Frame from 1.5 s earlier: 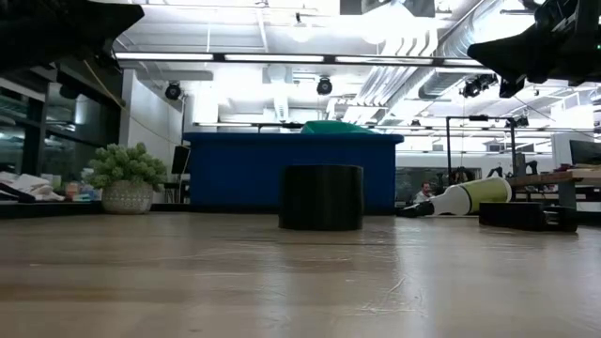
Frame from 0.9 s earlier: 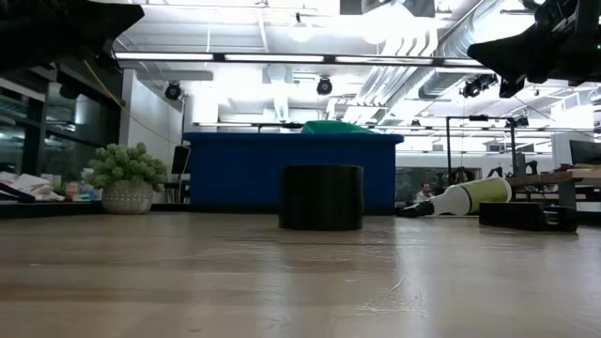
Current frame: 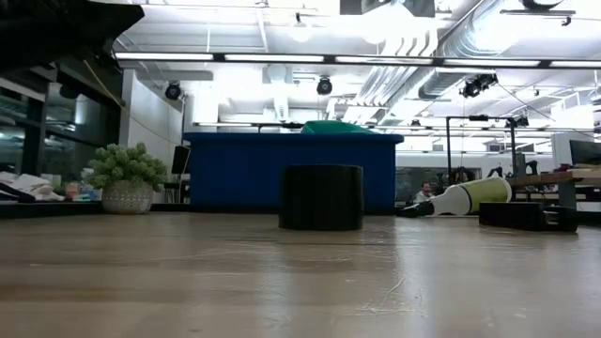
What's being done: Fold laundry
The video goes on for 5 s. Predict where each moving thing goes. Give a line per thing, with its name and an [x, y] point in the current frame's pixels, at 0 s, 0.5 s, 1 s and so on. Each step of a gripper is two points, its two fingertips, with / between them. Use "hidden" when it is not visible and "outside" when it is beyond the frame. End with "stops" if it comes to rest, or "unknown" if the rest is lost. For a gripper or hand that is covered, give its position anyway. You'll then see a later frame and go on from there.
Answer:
left gripper: [144, 14]/[140, 6] [135, 11]/[131, 4] [126, 8]/[122, 2] [119, 6]/[115, 0] outside outside [184, 105]/[201, 102] [182, 138]/[199, 136] [185, 151]/[205, 148] stops
right gripper: outside outside outside outside outside outside [394, 32]/[398, 34] [401, 36]/[404, 38] [382, 23]/[390, 53] [388, 99]/[400, 106] [384, 139]/[400, 140]

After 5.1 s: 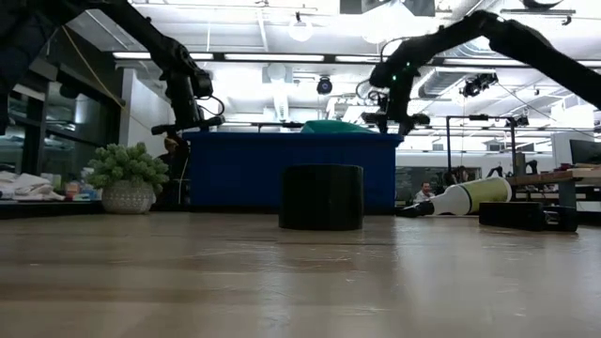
blue plastic bin: [293, 173] [293, 173] [299, 155] [301, 133] [305, 139] [302, 144] [298, 150] stops
teal cloth: [335, 141] [335, 141] [341, 123] [344, 98] hidden hidden hidden hidden hidden hidden hidden
left gripper: [186, 152]/[207, 148] [192, 151]/[197, 150] [196, 135]/[201, 133] [188, 111]/[193, 109] [179, 116]/[186, 116] [174, 112]/[189, 112] [169, 108]/[191, 108] [184, 100]/[208, 99] [229, 87]/[248, 80] [256, 76]/[272, 65] [255, 68]/[271, 57]
right gripper: [382, 145]/[399, 146] [388, 149]/[393, 149] [397, 133]/[403, 133] [407, 110]/[413, 111] [411, 105]/[418, 106] [403, 103]/[414, 104] [394, 101]/[409, 102] [381, 92]/[397, 96] [360, 75]/[372, 86] [345, 65]/[355, 78] [339, 66]/[347, 75]

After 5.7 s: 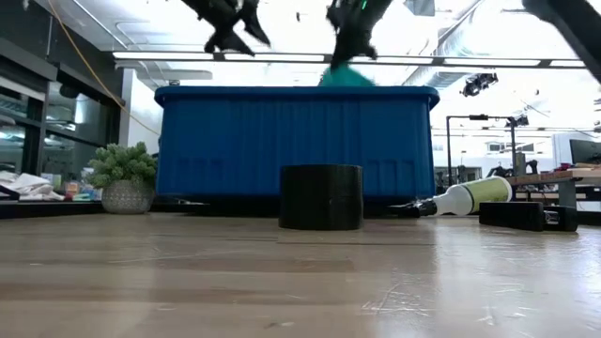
teal cloth: [345, 108] [330, 128] [315, 149] [300, 169] stops

